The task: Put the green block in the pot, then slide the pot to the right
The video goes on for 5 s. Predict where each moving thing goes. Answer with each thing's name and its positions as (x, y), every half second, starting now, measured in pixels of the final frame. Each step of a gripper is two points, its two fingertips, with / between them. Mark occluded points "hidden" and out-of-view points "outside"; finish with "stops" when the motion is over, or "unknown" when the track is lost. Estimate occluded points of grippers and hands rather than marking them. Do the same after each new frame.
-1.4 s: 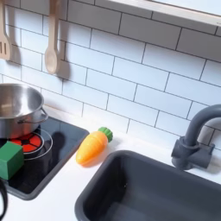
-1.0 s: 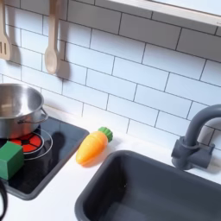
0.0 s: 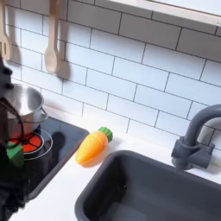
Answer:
black robot gripper: (3, 219)/(0, 211) (3, 194)/(0, 185) (2, 168)/(0, 158) (4, 157)/(0, 148) (7, 157)/(0, 147) (11, 157)/(0, 147) (14, 158)/(0, 148) (15, 162)/(0, 152) (17, 167)/(0, 156) (18, 172)/(0, 161) (20, 177)/(0, 166)

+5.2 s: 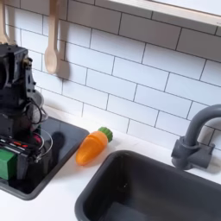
green block: (8, 160) (8, 161) (7, 162) (7, 161) (7, 154) (5, 134) (4, 110) (6, 93) (8, 83) (9, 80) (10, 81)
black robot gripper: (21, 179)/(0, 168) (18, 179)/(0, 170) (16, 180)/(0, 172) (15, 179)/(0, 171) (16, 172)/(0, 164) (13, 152)/(0, 144) (12, 126)/(0, 119) (15, 107)/(0, 101) (18, 97)/(0, 91) (19, 93)/(0, 87) (20, 94)/(1, 88)

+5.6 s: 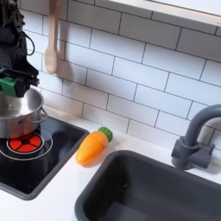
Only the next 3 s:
green block: (11, 84) (12, 93) (13, 102) (15, 111) (21, 119) (27, 126) (33, 133)
steel pot: (12, 110) (12, 110) (12, 110) (13, 112) (18, 119) (23, 125) (28, 132)
black robot gripper: (21, 97)/(1, 90) (22, 104)/(1, 95) (23, 110)/(0, 99) (25, 117)/(1, 104) (30, 125)/(6, 112) (35, 134)/(10, 121) (40, 142)/(15, 129)

